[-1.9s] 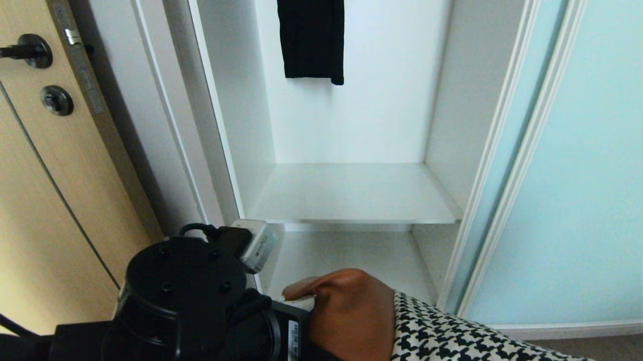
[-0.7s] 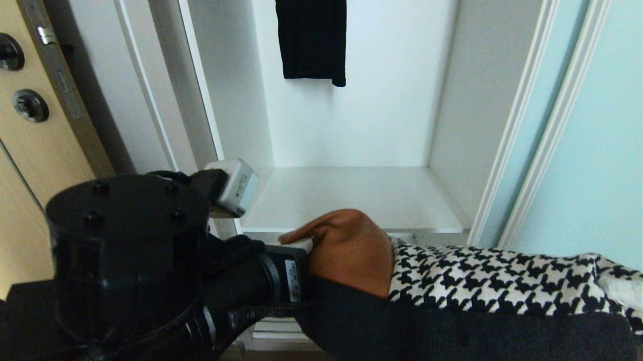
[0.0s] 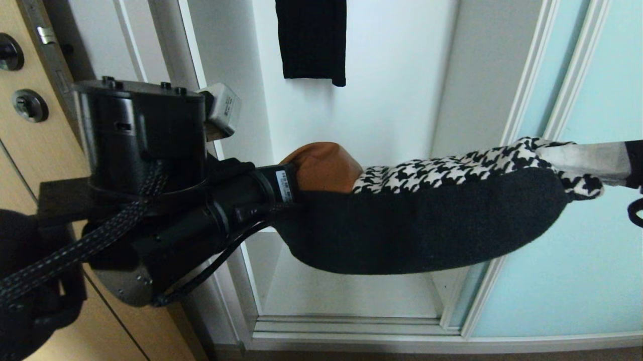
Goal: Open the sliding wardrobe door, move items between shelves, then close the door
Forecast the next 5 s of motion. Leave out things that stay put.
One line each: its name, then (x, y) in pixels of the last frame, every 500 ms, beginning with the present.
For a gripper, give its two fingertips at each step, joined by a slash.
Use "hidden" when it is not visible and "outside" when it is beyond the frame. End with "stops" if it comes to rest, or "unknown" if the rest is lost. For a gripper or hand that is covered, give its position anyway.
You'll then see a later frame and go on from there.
brown and houndstooth cushion: (426, 209) (385, 183) (363, 182) (358, 190) (356, 193) (354, 195) (353, 197) (348, 197) (343, 197) (339, 197) (336, 198)
robot's left gripper: (290, 171)/(291, 171) (285, 148)/(286, 148) (283, 144)/(284, 144) (286, 158)/(287, 158) (289, 176)/(289, 176) (289, 181)/(290, 181) (288, 186)/(289, 186) (291, 192)/(291, 191) (284, 196)/(291, 195) (271, 194)/(295, 190) (275, 197)/(308, 192)
robot's right gripper: (533, 146)/(534, 147) (466, 132)/(467, 133) (427, 145)/(429, 146) (412, 166)/(413, 167) (409, 176)/(410, 176) (410, 185)/(411, 185) (409, 187)/(411, 188) (405, 191)/(407, 191) (398, 197)/(399, 197) (384, 202)/(405, 203) (385, 201)/(414, 203)

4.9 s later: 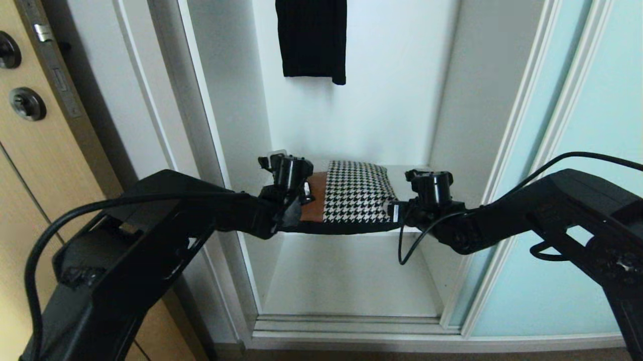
robot's left gripper: (271, 189)/(302, 183) (286, 220)/(311, 218) (295, 241)/(296, 241) (299, 228)/(300, 228) (287, 220)/(288, 220) (291, 207)/(291, 207) (294, 216)/(295, 216) (306, 229)/(306, 229) (292, 212)/(292, 212) (292, 203)/(293, 203) (295, 211)/(296, 211)
robot's right gripper: (384, 201)/(413, 203) (387, 204)/(420, 206) (394, 204)/(425, 207) (400, 211)/(401, 211) (388, 217)/(389, 217) (384, 204)/(385, 204) (384, 210)/(385, 210) stops

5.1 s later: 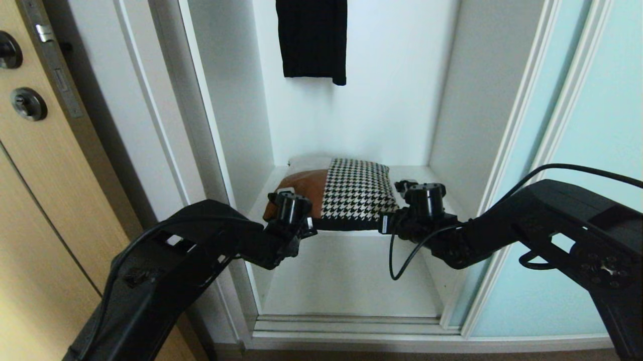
light blue sliding wardrobe door: (583, 185) (583, 185) (583, 185) (586, 198) (591, 217) (593, 223) stops
robot's left gripper: (293, 216)/(294, 216) (291, 213)/(292, 213) (293, 219)/(293, 219) (293, 221)/(294, 221) (294, 218)/(295, 218) (297, 215)/(297, 215) (266, 215)/(267, 215) (208, 210)/(209, 210) (99, 222)/(101, 222) outside outside
robot's right gripper: (382, 212)/(382, 212) (381, 214)/(381, 214) (379, 215)/(380, 215) (378, 216)/(379, 216) (379, 216)/(379, 216) (387, 217)/(388, 217) (404, 226)/(404, 226) (441, 246)/(442, 246) (516, 274)/(517, 274) (612, 318)/(613, 318) (642, 335)/(642, 335)

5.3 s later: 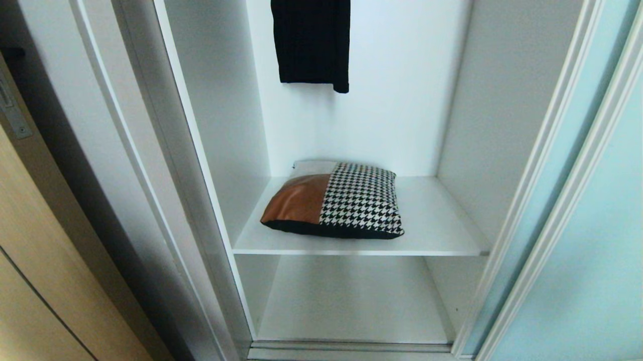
brown and houndstooth cushion: (335, 201) (335, 201) (335, 201) (335, 201) (335, 201) (335, 201) (334, 189) stops
light blue sliding wardrobe door: (593, 223) (593, 223) (593, 223) (593, 223) (593, 223) (593, 223) (585, 194) (583, 185) stops

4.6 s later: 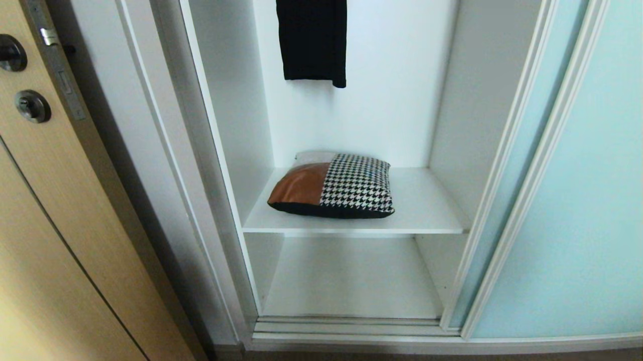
robot's right gripper: outside outside outside (621, 166)/(622, 167) (612, 160)/(613, 160) (597, 157)/(598, 157) (588, 153)/(588, 154) (576, 151)/(576, 151) (571, 148)/(572, 149) (567, 152)/(567, 153) (554, 151)/(555, 152)

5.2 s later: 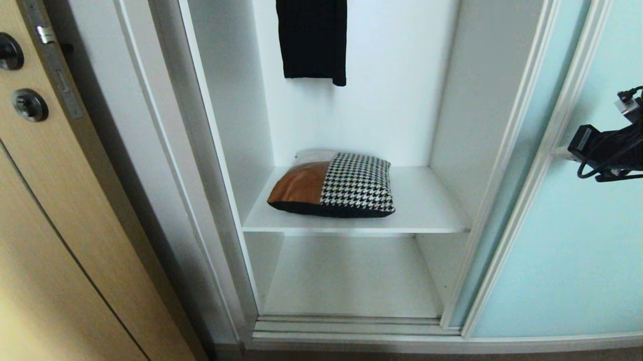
light blue sliding wardrobe door: (583, 185) (583, 185) (583, 185) (583, 185) (580, 185) (568, 183) (558, 182) stops
robot's right gripper: (550, 150)/(551, 150) (563, 149)/(563, 149) (558, 151)/(559, 151) (552, 150)/(553, 151) (536, 154)/(537, 154) (506, 155)/(506, 155) (514, 148)/(515, 148) (527, 125)/(528, 125) (501, 137)/(501, 137) (487, 143)/(488, 143) (501, 141)/(501, 141)

